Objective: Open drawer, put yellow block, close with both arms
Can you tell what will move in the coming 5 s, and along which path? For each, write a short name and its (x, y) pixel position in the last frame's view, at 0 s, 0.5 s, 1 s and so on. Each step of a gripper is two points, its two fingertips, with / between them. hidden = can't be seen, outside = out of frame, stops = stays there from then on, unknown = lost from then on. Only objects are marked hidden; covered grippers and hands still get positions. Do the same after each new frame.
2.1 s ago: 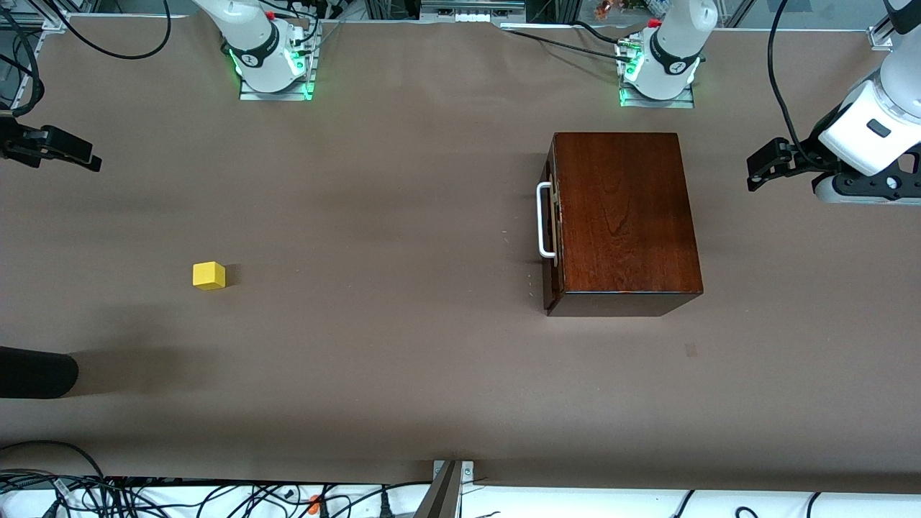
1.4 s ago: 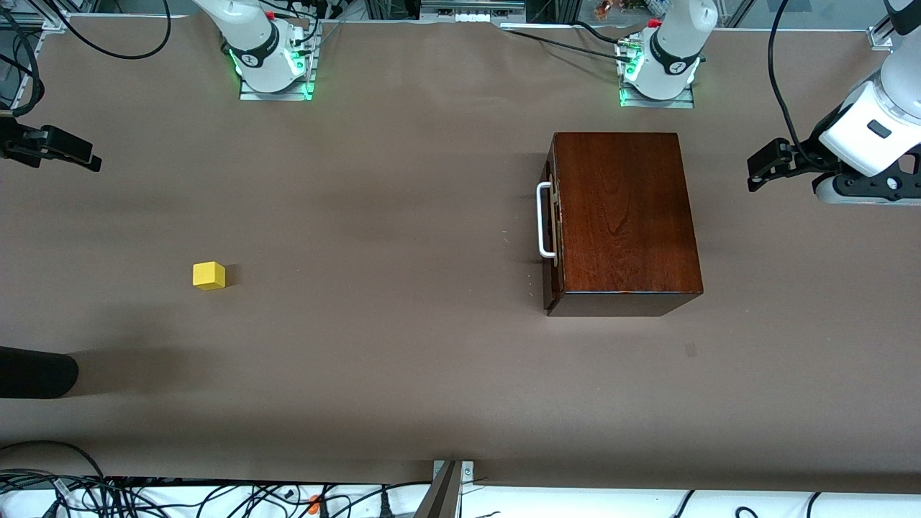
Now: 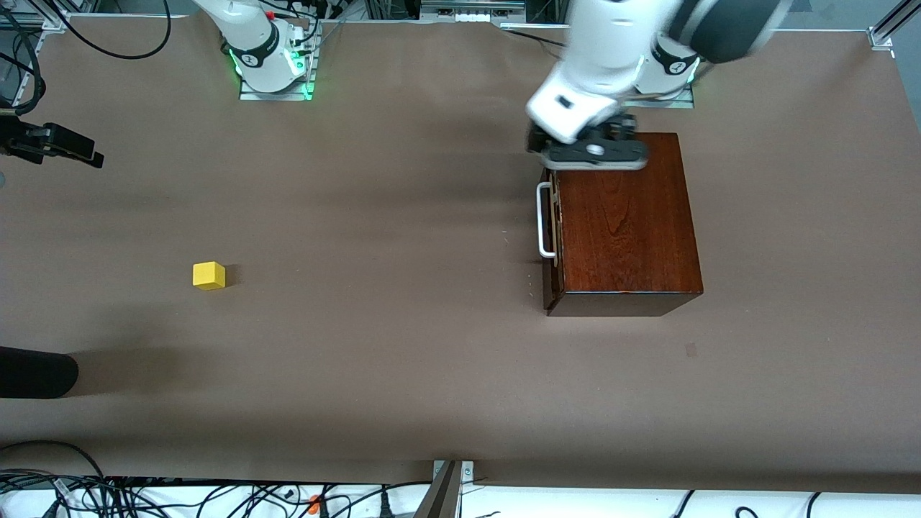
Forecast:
wooden drawer with white handle: (607, 224) (607, 224) (607, 224) (607, 224) (607, 224) (606, 224) (605, 224) (592, 224) (576, 224) (563, 224) (545, 224)
robot's left gripper: (545, 160)/(600, 160) (507, 180)/(555, 179) (499, 202)/(543, 199) (500, 212)/(541, 210) (505, 219)/(544, 217) (504, 221)/(543, 219) (501, 221)/(540, 218) (486, 220)/(524, 217) (470, 222)/(508, 219) (456, 221)/(495, 218) (438, 220)/(477, 218)

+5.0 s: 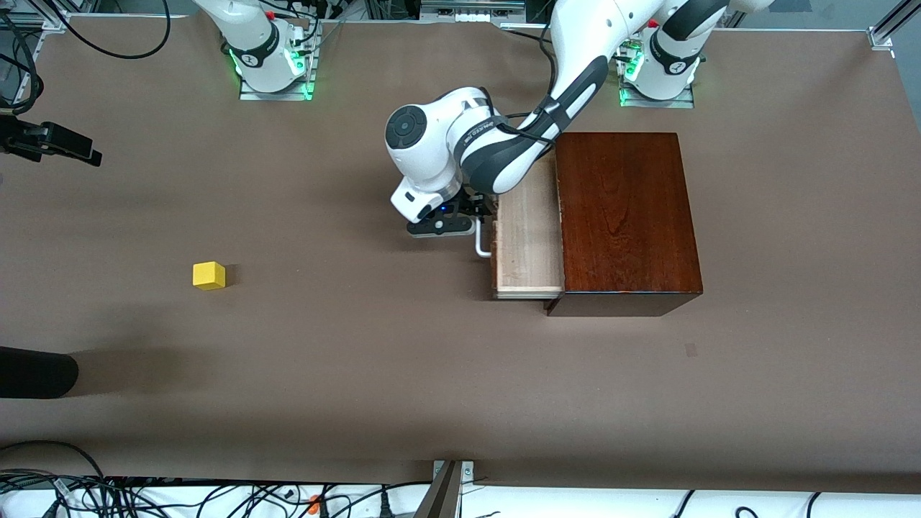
yellow block: (209, 275) (209, 275) (209, 275) (209, 275) (209, 275) (209, 275) (209, 275) (209, 275) (214, 272) (225, 268) (236, 263)
robot's left gripper: (440, 220)/(479, 218) (426, 221)/(465, 219) (419, 216)/(461, 213) (499, 197)/(550, 196) (579, 207)/(634, 206) (694, 195)/(752, 199) (744, 185)/(803, 193) stops
robot's right gripper: (42, 156)/(97, 160) (42, 156)/(97, 160) (42, 156)/(97, 161) (56, 180)/(109, 184) (115, 248)/(160, 252) (159, 263)/(198, 267) (174, 268)/(212, 270) (186, 279)/(223, 277) (199, 282)/(221, 280) (190, 283)/(213, 280) (204, 267)/(226, 270)

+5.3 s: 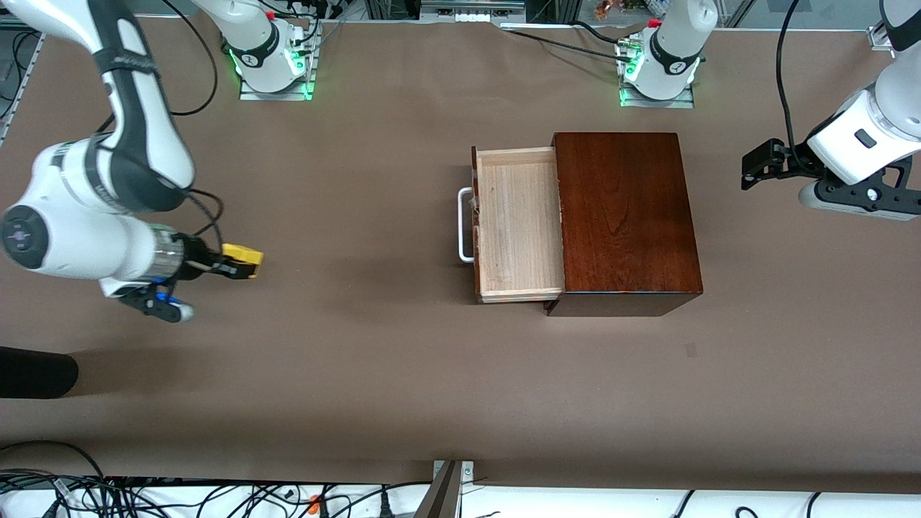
yellow block: (242, 260) (320, 232) (399, 205) (455, 186) (495, 176) (498, 184) stops
robot's left gripper: (745, 184)/(804, 193) (745, 184)/(804, 193) (745, 185)/(804, 194) (745, 185)/(804, 194) (745, 185)/(804, 194) (745, 185)/(804, 194) (745, 185)/(804, 194) (745, 185)/(804, 194) (744, 185)/(804, 195) (723, 181)/(782, 193) (635, 164)/(688, 186)
robot's right gripper: (229, 261)/(251, 269) (305, 238)/(320, 258) (391, 201)/(401, 226) (463, 171)/(467, 196) (493, 170)/(495, 192) (494, 176)/(495, 199) (495, 181)/(496, 203) (495, 175)/(497, 212) (480, 173)/(481, 214) (399, 206)/(410, 251) (275, 255)/(300, 294)

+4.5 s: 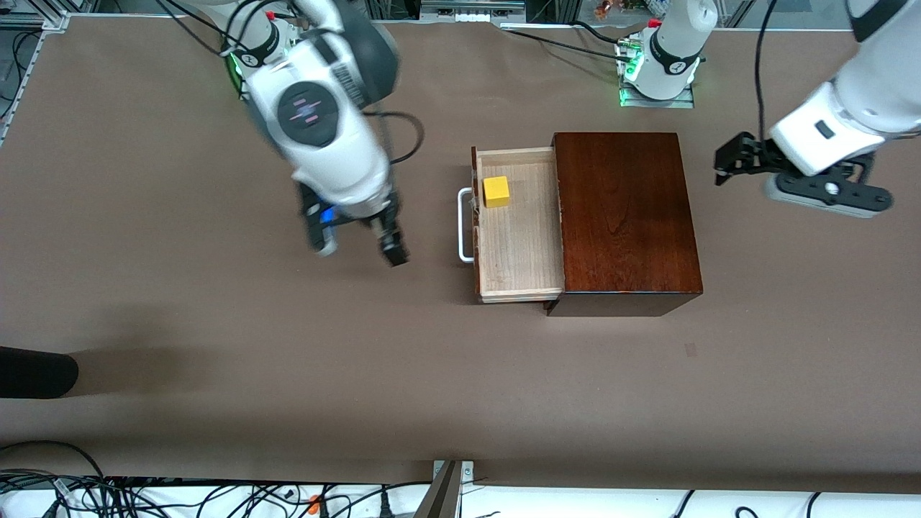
yellow block: (497, 191) (497, 191) (497, 191) (497, 191) (497, 191) (497, 191) (502, 191) (511, 191) (537, 191) hidden hidden
wooden drawer with white handle: (528, 224) (528, 224) (528, 224) (528, 224) (528, 224) (528, 224) (534, 224) (542, 224) (570, 224) (596, 224) (604, 224)
robot's left gripper: (719, 180)/(777, 193) (627, 163)/(679, 186) (513, 142)/(545, 181) (477, 155)/(480, 198) (461, 177)/(456, 217) (464, 188)/(457, 226) (468, 194)/(463, 232) (484, 192)/(482, 231) (510, 192)/(510, 232) (535, 199)/(538, 239) (546, 204)/(551, 244)
robot's right gripper: (390, 210)/(402, 255) (267, 257)/(294, 294) (134, 241)/(180, 254) (54, 171)/(109, 177) (53, 165)/(108, 170) stops

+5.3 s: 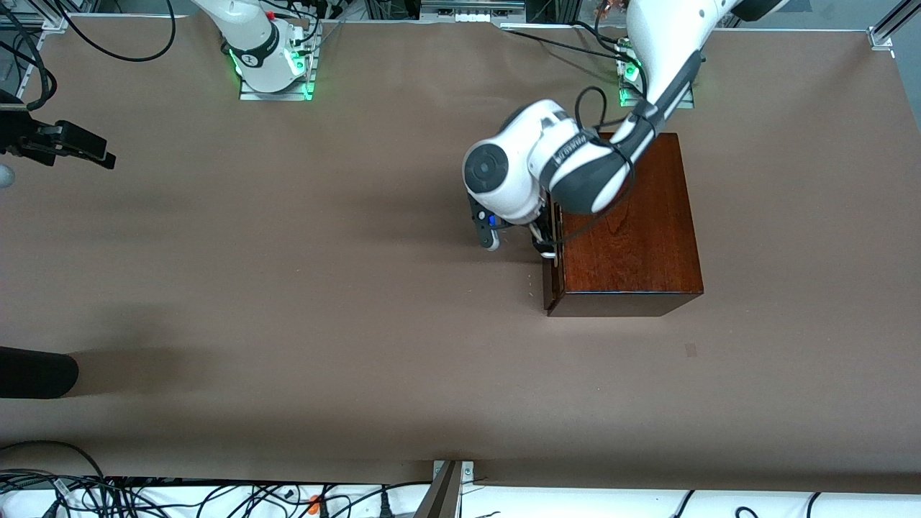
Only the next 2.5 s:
robot's left gripper: (535, 199)/(547, 238) (503, 174)/(536, 203) (525, 170)/(577, 180) (603, 170)/(664, 171) (694, 174)/(754, 171) (749, 174)/(808, 177)

